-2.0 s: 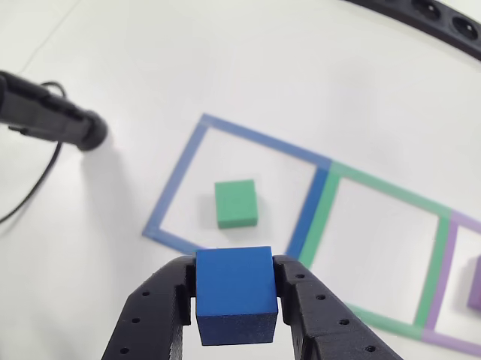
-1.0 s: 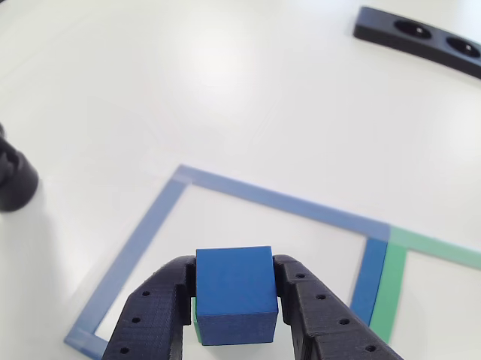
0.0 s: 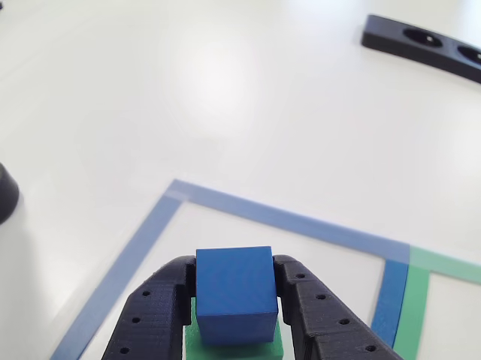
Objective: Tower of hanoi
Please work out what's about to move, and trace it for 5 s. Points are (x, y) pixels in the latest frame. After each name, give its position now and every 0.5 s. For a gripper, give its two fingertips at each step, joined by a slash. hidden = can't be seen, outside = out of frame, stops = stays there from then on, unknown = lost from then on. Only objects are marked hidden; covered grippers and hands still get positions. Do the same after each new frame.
small blue cube: (236, 295) (236, 302) (220, 347) (165, 313) (101, 264) (38, 247) (1, 263) hidden hidden hidden hidden
salmon orange block: hidden hidden hidden hidden hidden (302, 158) (224, 139) (170, 161) (135, 218) (157, 224) (157, 243)
black robot gripper: (189, 261)/(280, 260) (171, 260)/(278, 260) (129, 262)/(278, 260) (199, 263)/(278, 260) (228, 263)/(278, 260) (220, 262)/(278, 260) (160, 262)/(278, 260) (62, 273)/(278, 260) (1, 287)/(278, 260) stops

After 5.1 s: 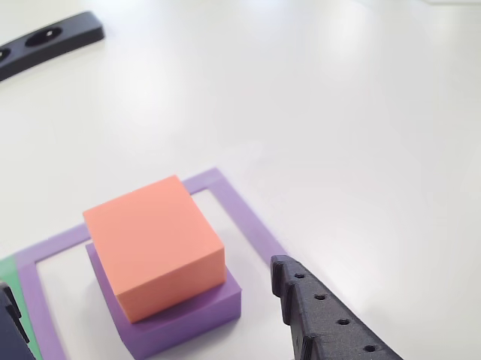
small blue cube: hidden hidden hidden hidden hidden hidden hidden hidden hidden (66, 193) (71, 184)
salmon orange block: (155, 248) (155, 271) (166, 281) (177, 283) (191, 285) (195, 275) (199, 266) (204, 257) stops
black robot gripper: (1, 286)/(278, 260) (4, 286)/(278, 260) (4, 286)/(278, 260) (16, 282)/(278, 260) (44, 275)/(278, 260) (100, 265)/(279, 260) (118, 263)/(281, 260) (125, 262)/(283, 260) stops

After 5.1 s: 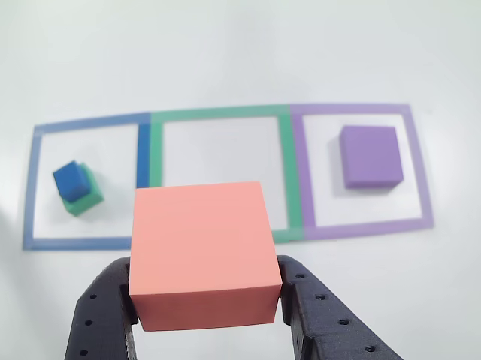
small blue cube: (72, 182) hidden hidden hidden hidden hidden hidden hidden hidden (57, 210) (156, 130)
salmon orange block: (204, 257) (204, 257) (204, 257) (204, 257) (204, 257) (203, 260) (201, 268) (205, 308) (218, 308) (257, 220) (315, 153)
black robot gripper: (125, 262)/(283, 260) (125, 262)/(283, 260) (125, 262)/(283, 260) (125, 262)/(283, 260) (125, 262)/(283, 260) (118, 262)/(281, 260) (100, 264)/(278, 260) (129, 262)/(278, 260) (181, 262)/(278, 260) (234, 263)/(278, 260) (234, 263)/(278, 260)

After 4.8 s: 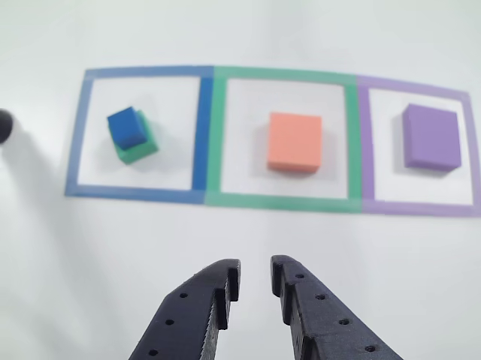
small blue cube: (127, 128) (200, 132) (193, 165) (178, 231) (165, 247) (164, 261) (177, 293) (219, 295) (222, 292) (226, 289) (234, 287)
salmon orange block: (295, 142) (346, 168) (361, 218) (398, 297) (423, 319) (453, 341) (479, 358) (479, 358) hidden hidden hidden
black robot gripper: (234, 263)/(278, 260) (234, 263)/(278, 260) (123, 264)/(278, 260) (76, 268)/(278, 260) (68, 269)/(278, 260) (68, 269)/(278, 260) (68, 269)/(278, 260) (68, 269)/(278, 260) (98, 266)/(278, 260) (128, 262)/(278, 260) (178, 261)/(279, 260)

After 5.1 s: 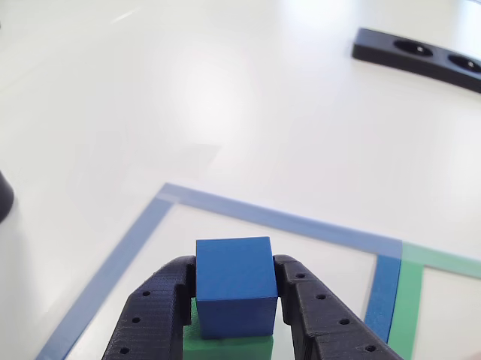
salmon orange block: hidden hidden (347, 351) (244, 298) (156, 274) (103, 307) (70, 337) hidden hidden hidden hidden
black robot gripper: (189, 261)/(280, 260) (189, 261)/(280, 260) (189, 261)/(280, 260) (189, 261)/(280, 260) (189, 261)/(280, 260) (189, 261)/(280, 260) (189, 261)/(280, 260) (189, 261)/(280, 260) (189, 261)/(280, 260) (189, 261)/(280, 260) (162, 261)/(279, 260)

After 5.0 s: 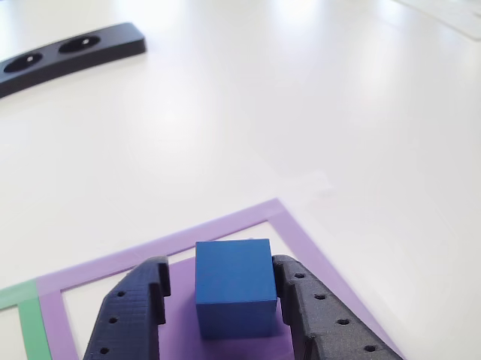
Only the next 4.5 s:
small blue cube: (235, 289) (234, 297) (281, 214) (373, 168) (428, 141) hidden hidden hidden hidden hidden
salmon orange block: hidden hidden (85, 310) (211, 213) (309, 177) (365, 231) (416, 276) (450, 284) (472, 326) (479, 353)
black robot gripper: (162, 261)/(279, 260) (111, 263)/(278, 260) (217, 262)/(278, 260) (228, 263)/(278, 260) (205, 264)/(278, 260) (133, 267)/(278, 260) (73, 269)/(278, 260) (64, 270)/(278, 260) (27, 280)/(278, 260) (12, 283)/(278, 260)

